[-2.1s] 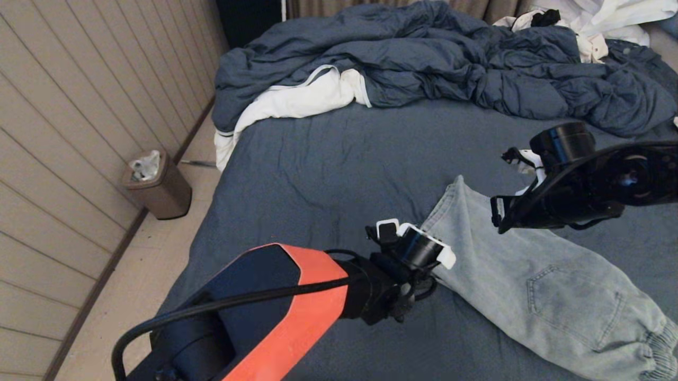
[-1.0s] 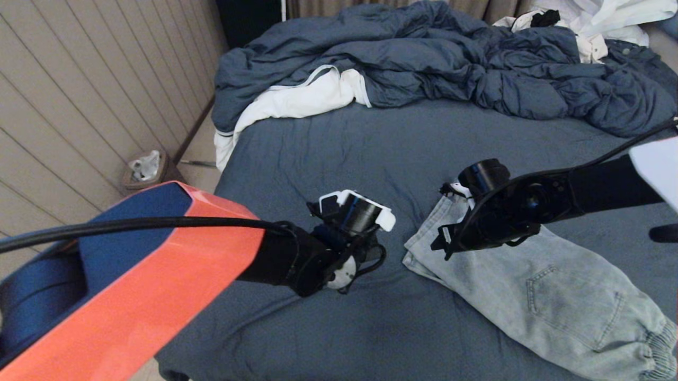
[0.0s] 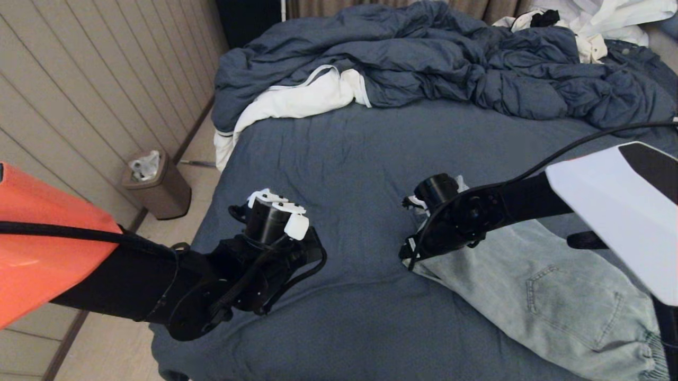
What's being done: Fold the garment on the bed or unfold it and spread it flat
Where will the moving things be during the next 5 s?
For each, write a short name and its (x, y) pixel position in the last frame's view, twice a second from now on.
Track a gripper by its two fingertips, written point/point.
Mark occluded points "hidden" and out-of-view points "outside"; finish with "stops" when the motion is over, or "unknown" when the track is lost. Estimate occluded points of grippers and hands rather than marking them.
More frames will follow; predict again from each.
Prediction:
light blue denim shorts: (547, 284) (547, 284) (542, 284) (511, 290) (479, 296) (454, 302) (437, 307) stops
robot's left gripper: (306, 241)/(307, 240) (305, 242)/(306, 242) (305, 244)/(306, 243) (304, 243)/(305, 243) (296, 229)/(297, 229) (293, 223)/(294, 223) (292, 223)/(293, 223) (291, 224)/(292, 224) (295, 239)/(296, 239) (311, 271)/(312, 271) (326, 303)/(327, 303)
robot's right gripper: (402, 260)/(439, 248) (400, 267)/(432, 255) (413, 262)/(420, 259) (389, 261)/(392, 259) (350, 292)/(353, 289) (321, 340)/(324, 336) (314, 355)/(331, 333) (319, 348)/(348, 313) (415, 282)/(439, 270) (555, 328)/(557, 328) outside

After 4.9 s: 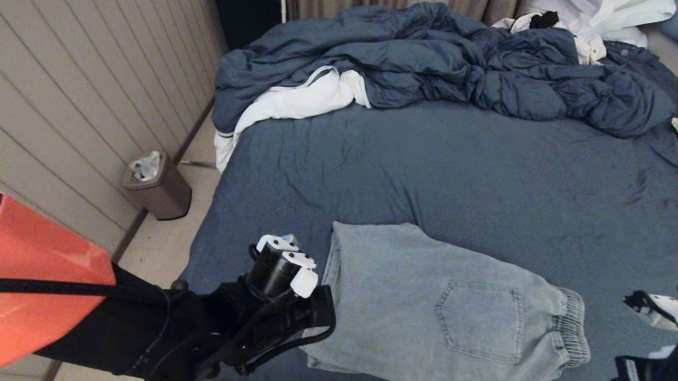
robot's left gripper: (324, 299)/(325, 299) (328, 308)/(329, 308) (327, 306)/(328, 306) (327, 306)/(328, 306) (328, 307)/(329, 307) (329, 307)/(330, 307) (330, 310)/(331, 310) (327, 325)/(328, 325) (315, 328)/(316, 328) (298, 326)/(305, 327) (288, 327)/(321, 331)
robot's right gripper: outside outside (574, 367)/(622, 375) (540, 347)/(589, 353) (526, 344)/(549, 346) (536, 331)/(540, 332) (524, 298)/(528, 299) (514, 277)/(517, 278) (501, 262)/(505, 262) (496, 260)/(499, 261) (494, 262)/(497, 263)

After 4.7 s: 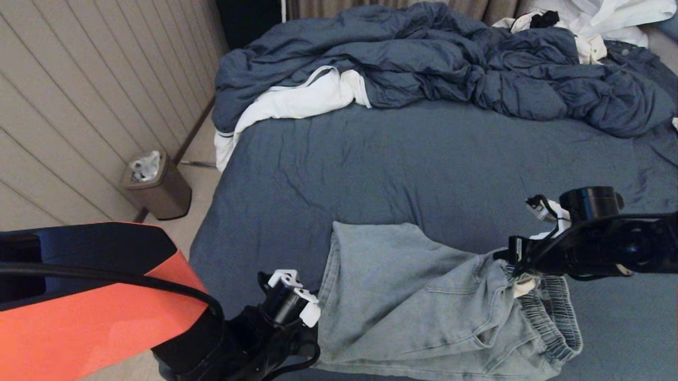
light blue denim shorts: (436, 306) (436, 306) (436, 306) (437, 305) (440, 299) (440, 288) (441, 276) (441, 270) stops
robot's left gripper: (293, 326)/(311, 327) (288, 329)/(324, 333) (297, 331)/(317, 333) (305, 321)/(307, 321) (312, 247)/(313, 247) (317, 175)/(319, 175) (330, 156)/(331, 155) (338, 152)/(340, 151) (340, 162)/(341, 162) (335, 169)/(336, 168) (327, 170)/(338, 167)
robot's right gripper: (495, 260)/(498, 261) (493, 263)/(496, 264) (493, 264)/(496, 265) (496, 261)/(499, 262) (501, 226)/(504, 227) (514, 192)/(517, 192) (524, 197)/(527, 198) (543, 185)/(547, 186) (541, 195)/(545, 196) (528, 193)/(555, 200) (522, 191)/(562, 200)

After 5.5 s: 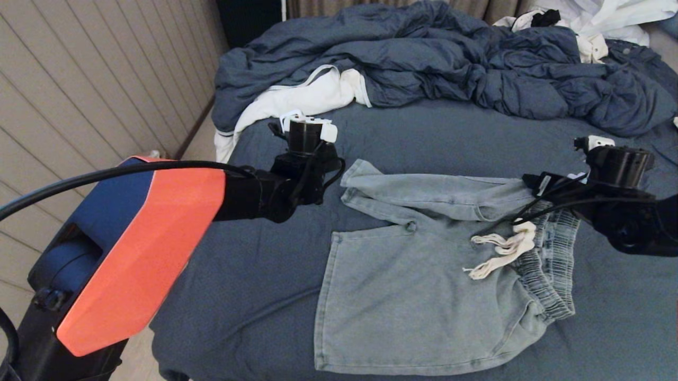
robot's left gripper: (303, 158)/(334, 148) (289, 174)/(329, 164) (266, 184)/(314, 172) (257, 184)/(308, 172) (258, 219)/(303, 212) (294, 262)/(297, 261) (316, 267)/(317, 267) (310, 267)/(340, 265) (311, 272)/(352, 270) (308, 270)/(353, 266) (299, 263)/(346, 255)
robot's right gripper: (524, 179)/(570, 190) (523, 194)/(571, 206) (526, 203)/(574, 215) (523, 215)/(572, 226) (538, 246)/(574, 254) (560, 285)/(562, 285) (554, 299)/(558, 300) (538, 298)/(571, 305) (533, 308)/(579, 315) (527, 311)/(577, 319) (522, 312)/(562, 318)

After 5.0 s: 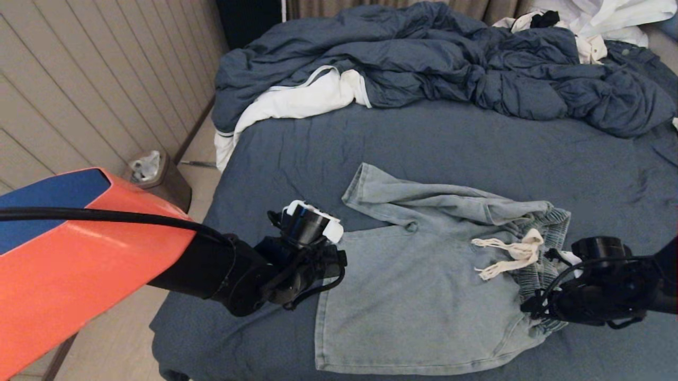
light blue denim shorts: (434, 277) (440, 281) (455, 291) (470, 301) stops
robot's left gripper: (299, 263)/(346, 255) (295, 261)/(343, 253) (293, 259)/(342, 251) (292, 261)/(341, 253) (292, 261)/(341, 253) (290, 258)/(340, 250) (321, 214)/(346, 209) (309, 230)/(311, 229) (278, 231)/(279, 231) (265, 229)/(266, 228) (266, 228)/(267, 228)
robot's right gripper: (522, 312)/(562, 318) (540, 325)/(546, 325) (590, 361)/(597, 362) outside (590, 377)/outside (584, 363)/(633, 373) (574, 278)/(577, 278) (499, 238)/(500, 238) (449, 229)/(450, 229) (432, 196)/(433, 196) (432, 170)/(433, 170)

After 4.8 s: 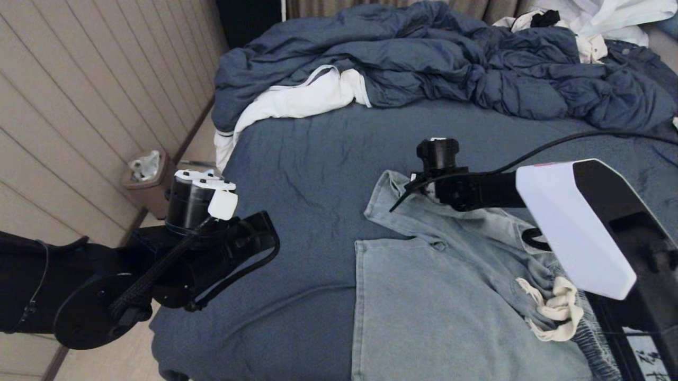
robot's left gripper: (265, 228)/(266, 227) (266, 229)/(267, 229) (267, 231)/(268, 230) (266, 234)/(267, 234) (268, 239)/(269, 239) (270, 242)/(271, 242) (272, 241)/(273, 240) (274, 244)/(275, 243) (280, 245)/(281, 245) stops
robot's right gripper: (428, 180)/(429, 180) (455, 164)/(457, 164) (496, 160)/(498, 160) (546, 200)/(547, 200) (541, 222)/(551, 226) (531, 242)/(567, 250) (529, 249)/(555, 256) (539, 235)/(542, 235) (552, 214)/(555, 214) (564, 219)/(567, 219) (579, 225)/(584, 227)

